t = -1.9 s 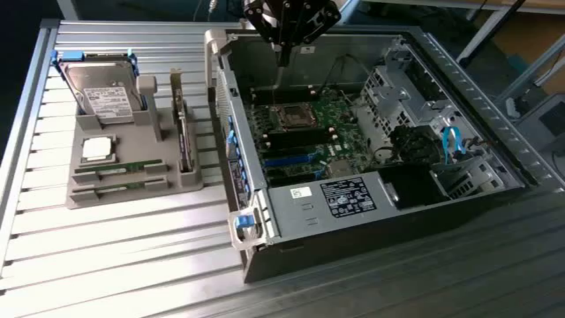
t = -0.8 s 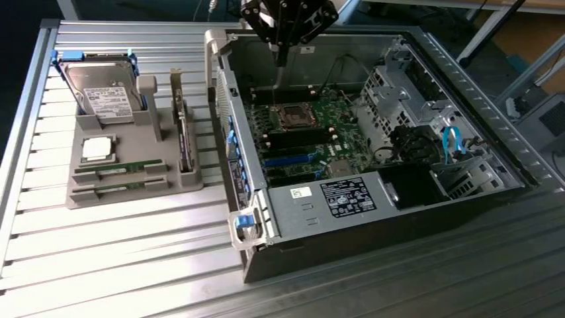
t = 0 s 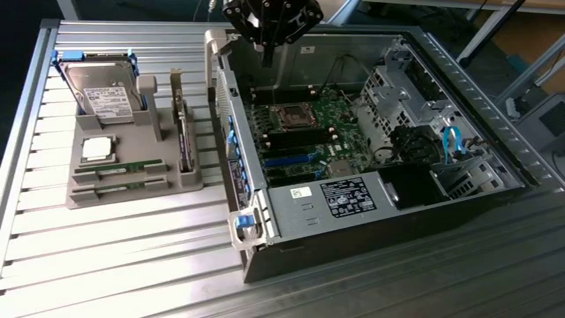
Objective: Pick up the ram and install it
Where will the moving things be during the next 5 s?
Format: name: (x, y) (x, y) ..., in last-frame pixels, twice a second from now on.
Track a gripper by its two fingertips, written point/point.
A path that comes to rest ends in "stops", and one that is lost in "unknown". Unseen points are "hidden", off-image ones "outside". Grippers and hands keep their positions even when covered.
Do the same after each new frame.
gripper: (247, 71)/(246, 71) (240, 71)/(239, 71) (234, 71)/(234, 71) (229, 72)/(229, 72) (217, 72)/(216, 72) (205, 73)/(205, 73) (196, 74)/(196, 74) (188, 74)/(187, 74) (178, 75)/(178, 75) (169, 75)/(169, 75) (156, 76)/(156, 76)

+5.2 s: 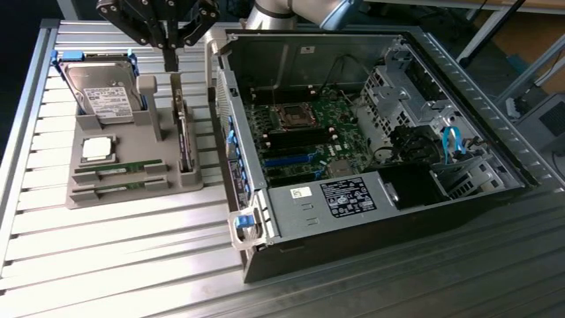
gripper: (152, 76)/(152, 76) (143, 77)/(142, 77) (132, 78)/(132, 78) (122, 78)/(122, 78) (112, 79)/(111, 79) (98, 80)/(97, 80) (83, 81)/(82, 81) (71, 82)/(71, 82) stops

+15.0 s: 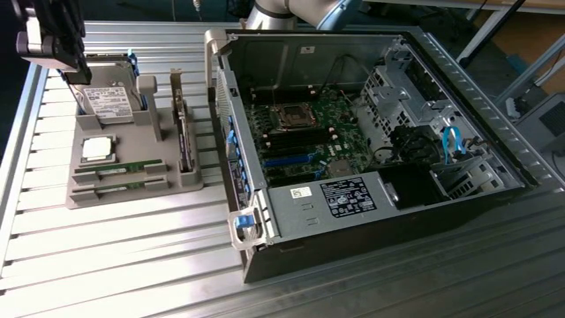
gripper: (59, 91)/(59, 91) (59, 91)/(59, 91) (59, 91)/(59, 91) (59, 91)/(59, 91) (59, 91)/(59, 91) (59, 90)/(58, 93) (59, 87)/(58, 96) (59, 87)/(58, 96) (62, 92)/(61, 100) (65, 98)/(64, 106) (69, 105)/(68, 113)

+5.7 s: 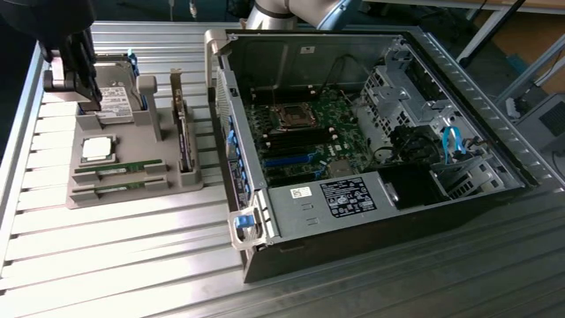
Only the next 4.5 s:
gripper: (73, 112)/(72, 120) (76, 118)/(75, 126) (79, 123)/(78, 131) (80, 126)/(80, 134) (80, 127)/(80, 135) (80, 132)/(79, 140) (79, 137)/(78, 145) (79, 141)/(78, 150) stops

